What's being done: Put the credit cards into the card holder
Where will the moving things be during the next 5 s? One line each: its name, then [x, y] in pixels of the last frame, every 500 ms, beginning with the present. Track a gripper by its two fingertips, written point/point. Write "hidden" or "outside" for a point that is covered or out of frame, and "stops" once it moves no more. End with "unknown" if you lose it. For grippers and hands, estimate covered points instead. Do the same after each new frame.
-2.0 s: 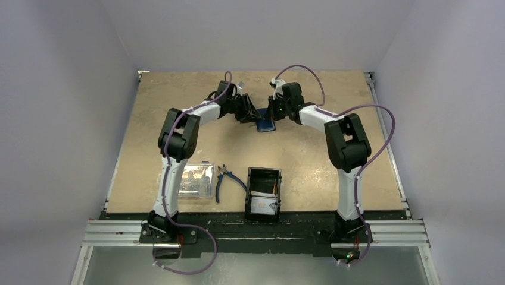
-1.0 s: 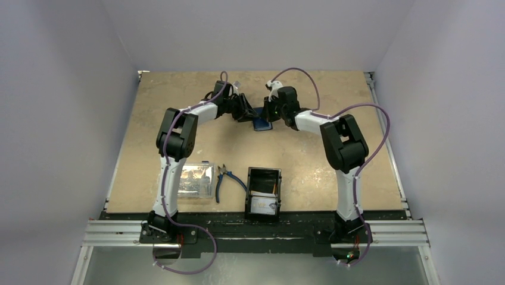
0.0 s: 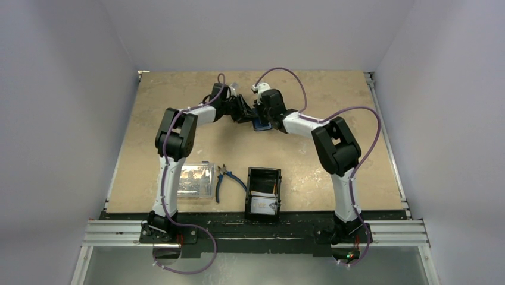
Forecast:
blue card holder: [262, 119] [260, 119] [260, 119] [259, 120] [259, 120] [259, 120] [259, 120] [257, 120] [249, 123] stops
robot's left gripper: [256, 119]/[259, 117] [255, 119]/[258, 116] [255, 119]/[257, 116] [254, 119]/[257, 116] [255, 120]/[257, 117] [255, 120]/[257, 117] [254, 120]/[256, 117] [252, 120]/[254, 117] [243, 121]/[246, 119] [241, 127]/[243, 125] [244, 122]/[246, 119]
robot's right gripper: [256, 123]/[258, 123] [255, 123]/[258, 122] [251, 126]/[256, 123] [253, 124]/[256, 123] [255, 124]/[256, 124] [254, 124]/[256, 124] [255, 123]/[255, 123] [254, 123]/[255, 123] [247, 124]/[247, 124] [245, 128]/[245, 128] [249, 125]/[249, 125]

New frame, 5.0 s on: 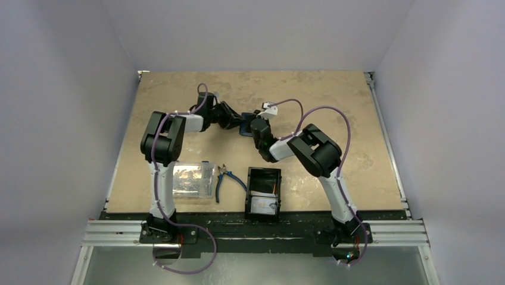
blue card holder: [249, 124] [254, 127] [264, 133] [276, 136] [277, 136] [278, 137] stops
robot's left gripper: [244, 122]/[246, 119] [249, 126]/[251, 123] [256, 131]/[259, 129] [269, 132]/[272, 130] [260, 136]/[270, 132] [265, 138]/[269, 136] [272, 140]/[274, 139] [270, 138]/[277, 136] [276, 124]/[279, 124] [284, 129]/[285, 128] [285, 130]/[286, 130]
robot's right gripper: [249, 124]/[249, 125] [252, 124]/[252, 124] [257, 125]/[258, 125] [280, 104]/[296, 104] [281, 129]/[295, 130] [279, 141]/[287, 142] [284, 143]/[289, 143] [289, 141]/[290, 141] [289, 142]/[290, 142] [289, 142]/[290, 142] [292, 141]/[297, 142]

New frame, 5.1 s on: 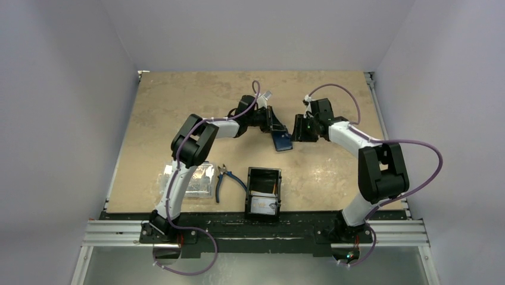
blue card holder: [282, 139] [282, 139] [282, 139] [282, 139] [282, 139] [282, 139] [281, 139] [281, 139] [279, 138] [276, 137] [271, 135]
robot's left gripper: [285, 130]/[286, 130] [285, 130]/[285, 130] [285, 130]/[285, 130] [285, 130]/[285, 130] [285, 130]/[285, 130] [285, 130]/[285, 130] [284, 130]/[285, 130] [284, 130]/[285, 130] [284, 130]/[285, 130] [283, 130]/[284, 130] [261, 122]/[268, 116]
robot's right gripper: [291, 139]/[299, 140] [284, 131]/[289, 130] [284, 135]/[289, 134] [286, 135]/[290, 134] [286, 135]/[288, 134] [287, 134]/[287, 134] [285, 135]/[285, 135] [284, 135]/[284, 135] [282, 135]/[282, 135] [279, 135]/[279, 135] [273, 133]/[273, 133]

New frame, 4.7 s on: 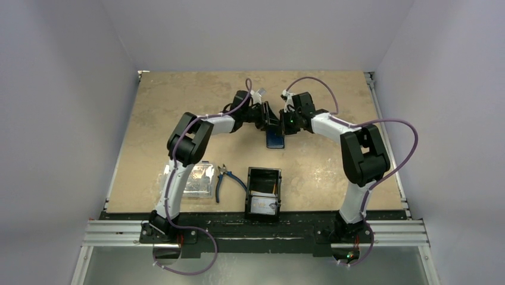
blue card holder: [275, 136] [270, 135] [269, 135] [269, 135] [270, 135] [270, 135] [270, 135] [271, 135] [271, 135] [269, 132] [265, 126]
robot's left gripper: [278, 127]/[282, 125] [252, 127]/[259, 122] [261, 137]/[265, 134] [261, 136]/[264, 134] [263, 136]/[265, 133] [264, 135]/[267, 133] [264, 135]/[267, 133] [264, 135]/[266, 132] [264, 135]/[266, 132] [264, 135]/[266, 132] [261, 132]/[263, 129]
robot's right gripper: [277, 134]/[277, 134] [273, 133]/[273, 133] [270, 134]/[271, 134] [271, 134]/[271, 134] [271, 134]/[271, 134] [270, 133]/[270, 133] [269, 136]/[269, 136] [267, 137]/[268, 137] [266, 139]/[267, 138] [263, 137]/[266, 137] [253, 128]/[258, 127]

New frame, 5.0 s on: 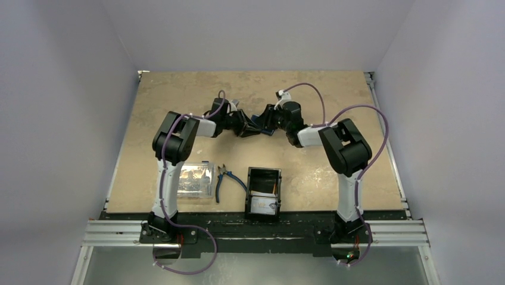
blue card holder: [264, 125] [272, 132] stops
robot's right gripper: [254, 126]/[259, 125] [260, 130]/[269, 130] [275, 131]/[283, 131] [278, 134]/[281, 134] [276, 122]/[284, 120] [276, 127]/[282, 125] [277, 126]/[281, 125] [278, 127]/[281, 126] [279, 126]/[279, 126] stops

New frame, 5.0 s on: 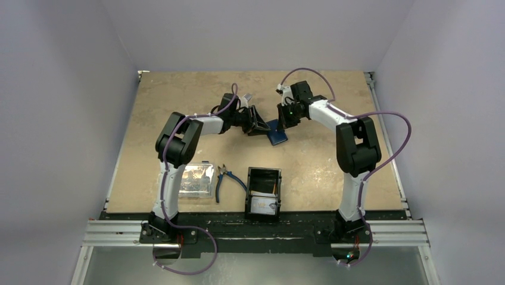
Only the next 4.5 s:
robot's left gripper: [267, 132]/[270, 129] [267, 132]/[270, 129] [267, 132]/[270, 129] [267, 132]/[270, 128] [267, 132]/[270, 128] [267, 132]/[270, 128] [266, 132]/[270, 128] [266, 127]/[271, 123] [260, 89]/[269, 93] [198, 66]/[212, 73]
robot's right gripper: [278, 130]/[278, 130] [278, 129]/[278, 129] [278, 130]/[278, 130] [277, 130]/[277, 130] [276, 130]/[276, 130] [276, 133]/[276, 133] [270, 130]/[276, 130] [291, 112]/[300, 113] [328, 111]/[352, 110] [375, 122]/[405, 125]

